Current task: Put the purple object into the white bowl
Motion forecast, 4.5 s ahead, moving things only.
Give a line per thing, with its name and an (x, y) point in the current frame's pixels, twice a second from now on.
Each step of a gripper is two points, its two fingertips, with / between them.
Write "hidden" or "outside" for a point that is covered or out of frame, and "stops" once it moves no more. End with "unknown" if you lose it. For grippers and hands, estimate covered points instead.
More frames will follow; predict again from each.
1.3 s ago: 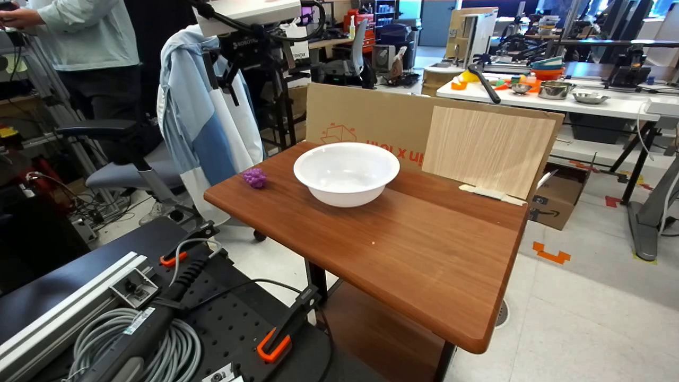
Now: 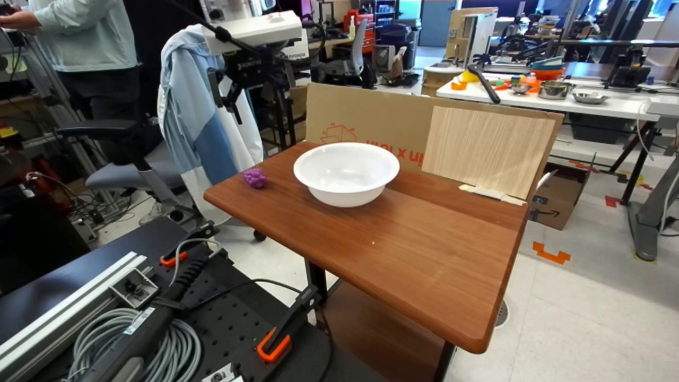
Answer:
purple toy grapes: (255, 178) (255, 178) (255, 178) (255, 178) (257, 178) (264, 162) (272, 129) (284, 124) (302, 150) (320, 176)
gripper: (284, 111)/(243, 123) (280, 141)/(243, 147) (263, 152)/(224, 156) (266, 169)/(227, 175) (274, 177)/(252, 182) (283, 174)/(269, 176) (286, 141)/(271, 145) (316, 112)/(299, 116) (346, 156)/(328, 156) (361, 184)/(332, 182)

